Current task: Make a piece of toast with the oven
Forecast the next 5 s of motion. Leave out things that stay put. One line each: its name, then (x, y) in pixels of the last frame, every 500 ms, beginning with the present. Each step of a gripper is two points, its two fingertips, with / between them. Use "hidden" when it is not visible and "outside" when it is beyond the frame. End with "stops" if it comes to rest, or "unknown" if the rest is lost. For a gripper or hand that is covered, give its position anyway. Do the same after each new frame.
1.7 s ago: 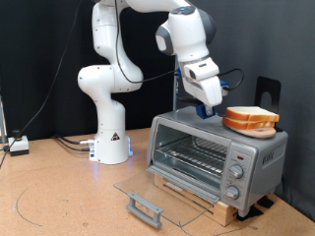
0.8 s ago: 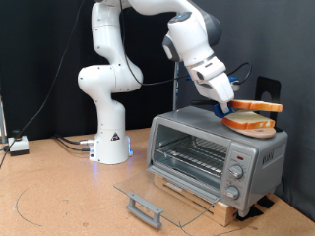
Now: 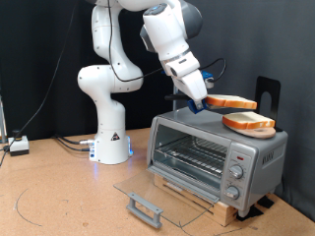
slice of bread: (230, 102) (210, 104) (188, 105) (166, 106) (151, 118) (150, 144) (160, 154) (177, 153) (190, 152) (196, 152) (195, 152)
black fork with blue grip block: (197, 103) (176, 106) (154, 107) (130, 108) (116, 120) (117, 143) (128, 154) (146, 153) (160, 149) (162, 147) (151, 145)
gripper: (199, 107)/(194, 104) (181, 110)/(177, 106) (150, 113)/(147, 108) (120, 113)/(119, 109) (117, 123)/(117, 119) (113, 152)/(112, 146) (128, 160)/(126, 153) (150, 159)/(145, 153) (166, 154)/(160, 149) (166, 151)/(159, 148) (150, 150)/(143, 147)

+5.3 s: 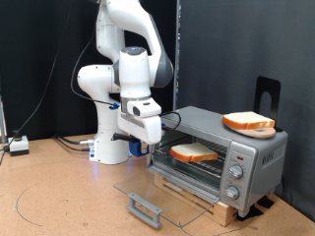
black fork with blue grip block: (142, 146) (145, 144) (147, 142) (144, 135) (142, 128) (141, 121) (152, 114) (162, 107) (178, 106) (188, 108) (192, 109)
gripper: (142, 151)/(135, 147) (145, 150)/(139, 146) (148, 148)/(141, 144) (131, 150)/(127, 145) (129, 148)/(126, 143) (139, 122)/(135, 119) (142, 112)/(137, 109) (165, 110)/(157, 108) (182, 108)/(173, 106) (193, 111)/(185, 108) (201, 110)/(185, 106)

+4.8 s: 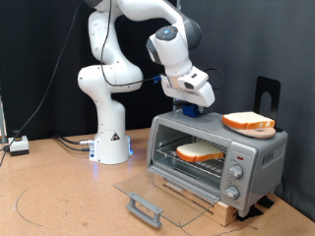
gripper: (198, 111)/(186, 107) (203, 101)/(185, 98) (198, 95)/(180, 93) (182, 102)/(166, 98) (162, 106)/(147, 103) (142, 108)/(128, 105) (147, 102)/(139, 92) (144, 103)/(144, 87) (133, 105)/(139, 81) (116, 122)/(123, 96) (98, 142)/(108, 115)

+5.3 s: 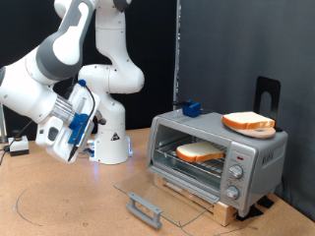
glass oven door with gray handle: (165, 196) (165, 196) (165, 196) (165, 196) (165, 196) (165, 196) (165, 191) (171, 175) (178, 166) (186, 158) (188, 155)
gripper: (93, 151)/(104, 125) (94, 157)/(104, 131) (88, 180)/(101, 154) (89, 184)/(100, 159) (95, 194)/(106, 169) (115, 192)/(123, 168) (126, 179)/(130, 154) (130, 156)/(129, 131) (141, 143)/(140, 118) (153, 135)/(152, 111) (151, 137)/(154, 113)

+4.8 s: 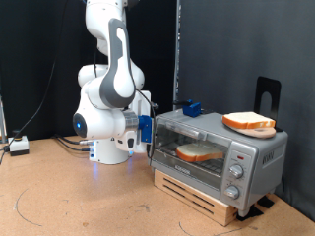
gripper: (156, 133)/(157, 109) (140, 143)/(147, 119) (133, 147)/(140, 123) (148, 156)/(153, 129) (154, 154)/(157, 127) (162, 175)/(168, 147) (171, 178)/(177, 149) (183, 191)/(190, 161) (187, 197)/(194, 167) (195, 213)/(201, 184) (216, 209)/(219, 180)

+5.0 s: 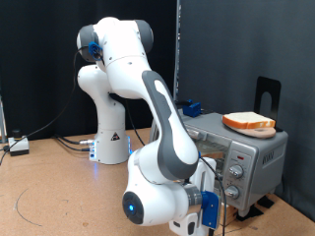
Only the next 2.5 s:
gripper: (216, 209)/(219, 180) (221, 208)/(225, 180) (227, 204)/(230, 179) (228, 197)/(229, 189) (229, 194)/(228, 190) (229, 194)/(228, 191)

